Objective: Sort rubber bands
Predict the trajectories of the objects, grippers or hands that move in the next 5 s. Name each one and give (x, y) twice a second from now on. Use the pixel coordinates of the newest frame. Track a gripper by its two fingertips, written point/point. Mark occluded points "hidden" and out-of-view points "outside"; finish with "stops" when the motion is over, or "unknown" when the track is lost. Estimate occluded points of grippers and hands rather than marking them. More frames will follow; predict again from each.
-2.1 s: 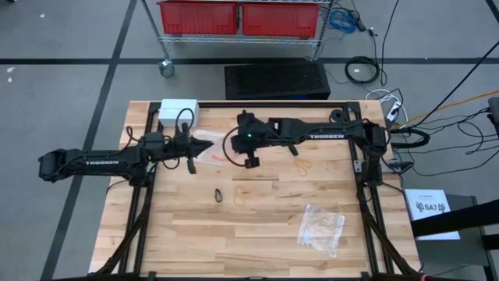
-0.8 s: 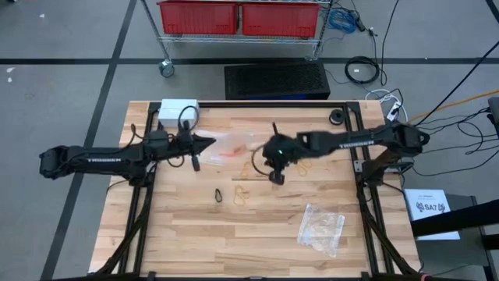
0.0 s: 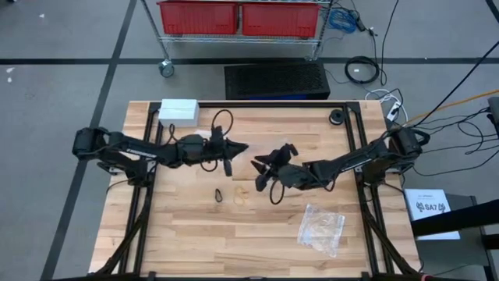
clear bag with orange rubber bands: (261, 151) (270, 145) (271, 146) (273, 146) (272, 152) (270, 159) (267, 173) (265, 187) (265, 193) stops
robot's left gripper: (248, 146)/(248, 146) (253, 144)/(253, 144) (256, 145)/(256, 145) (256, 144)/(256, 144) (255, 144)/(255, 147) (248, 133)/(247, 141) (250, 153)/(246, 159) (263, 167)/(256, 172) (263, 165)/(256, 171) (265, 167)/(258, 173) (273, 172)/(267, 178)
robot's right gripper: (251, 160)/(254, 157) (249, 152)/(258, 145) (247, 143)/(256, 136) (256, 140)/(256, 140) (253, 148)/(253, 148) (252, 157)/(252, 157) (258, 183)/(258, 183) (263, 197)/(263, 197) (267, 206)/(267, 206) stops

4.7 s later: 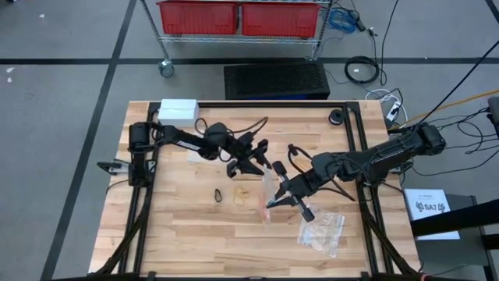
clear bag with orange rubber bands: (267, 194) (268, 194) (266, 175) (264, 166) (262, 159) (261, 156) (256, 150) (252, 145) stops
robot's left gripper: (272, 168)/(265, 174) (271, 172)/(269, 174) (265, 157)/(265, 157) (261, 152)/(260, 152) (254, 148)/(253, 148) (254, 140)/(254, 140) (257, 134)/(257, 134) (246, 137)/(246, 137) stops
robot's right gripper: (267, 207)/(267, 207) (267, 207)/(267, 207) (267, 191)/(267, 190) (269, 177)/(270, 171) (271, 158)/(273, 150) (283, 142)/(287, 131) (285, 140)/(289, 129) (276, 149)/(277, 139) (255, 143)/(256, 141) (246, 143)/(248, 136) (249, 137)/(249, 137)

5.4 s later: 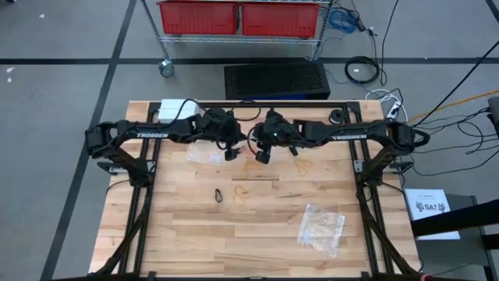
clear bag with orange rubber bands: (252, 145) (253, 144) (253, 144) (252, 144) (252, 144) (253, 143) (254, 142) (256, 141) (257, 139) (259, 136) (260, 134)
robot's left gripper: (247, 138)/(247, 138) (247, 138)/(247, 138) (247, 138)/(247, 138) (247, 138)/(247, 138) (248, 137)/(248, 137) (247, 134)/(247, 134) (246, 133)/(246, 133) (246, 132)/(246, 132) (243, 129)/(243, 129) (243, 117)/(246, 122) (230, 120)/(231, 122)
robot's right gripper: (251, 139)/(253, 135) (251, 137)/(252, 130) (248, 138)/(249, 133) (249, 137)/(249, 134) (249, 137)/(250, 134) (255, 138)/(255, 137) (270, 141)/(270, 141) (279, 147)/(279, 146) (284, 139)/(285, 136) (276, 133)/(278, 128) (270, 138)/(270, 138)

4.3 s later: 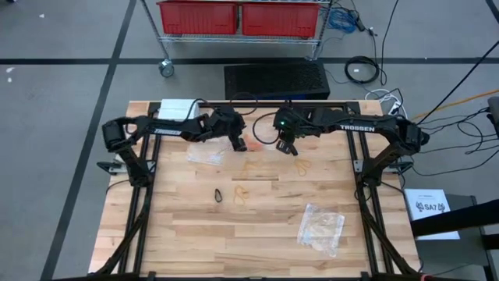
empty clear zip bag: (321, 230) (321, 230) (321, 230) (321, 230) (321, 230) (319, 229) (317, 229) (311, 213) (305, 204) (299, 199) (295, 194)
robot's left gripper: (244, 124)/(245, 126) (233, 113)/(236, 119) (231, 125)/(231, 126) (232, 128)/(233, 128) (239, 136)/(239, 137) (241, 142)/(241, 142) stops
robot's right gripper: (282, 134)/(285, 128) (269, 136)/(270, 135) (273, 137)/(273, 137) (278, 119)/(278, 119) (305, 181)/(305, 181) (317, 214)/(317, 214) (306, 209)/(306, 209) (296, 200)/(296, 200) (307, 197)/(307, 197) (297, 186)/(297, 185) (278, 208)/(281, 201)

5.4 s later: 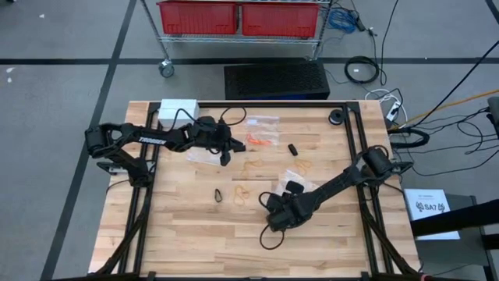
empty clear zip bag: (296, 192) (288, 183) (275, 170) (270, 164) (269, 162) (269, 162) (266, 162) (265, 161) stops
robot's left gripper: (242, 145)/(242, 145) (244, 149)/(244, 149) (254, 159)/(253, 161) (257, 157)/(254, 164) (258, 155)/(256, 160) (257, 157)/(257, 158) (258, 155)/(258, 155) (258, 153)/(258, 154) (257, 148)/(257, 148) (257, 145)/(257, 145) (256, 142)/(256, 142)
robot's right gripper: (279, 206)/(281, 201) (281, 200)/(281, 200) (273, 171)/(273, 171) (272, 163)/(272, 163) (269, 161)/(269, 161) (269, 159)/(269, 159) (262, 157)/(264, 152) (260, 156)/(261, 153) (268, 160)/(268, 159) (283, 168)/(284, 168) (289, 178)/(291, 175)

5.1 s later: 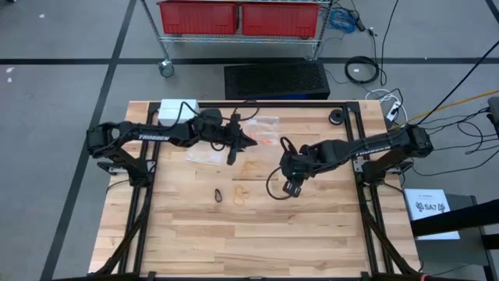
robot's right gripper: (289, 178)/(291, 174) (275, 156)/(276, 155) (268, 152)/(268, 152) (264, 153)/(264, 153) (258, 152)/(258, 152) (257, 164)/(260, 155) (279, 165)/(283, 155) (297, 169)/(304, 161) (297, 166)/(306, 157) (297, 167)/(301, 164) (287, 169)/(287, 169)

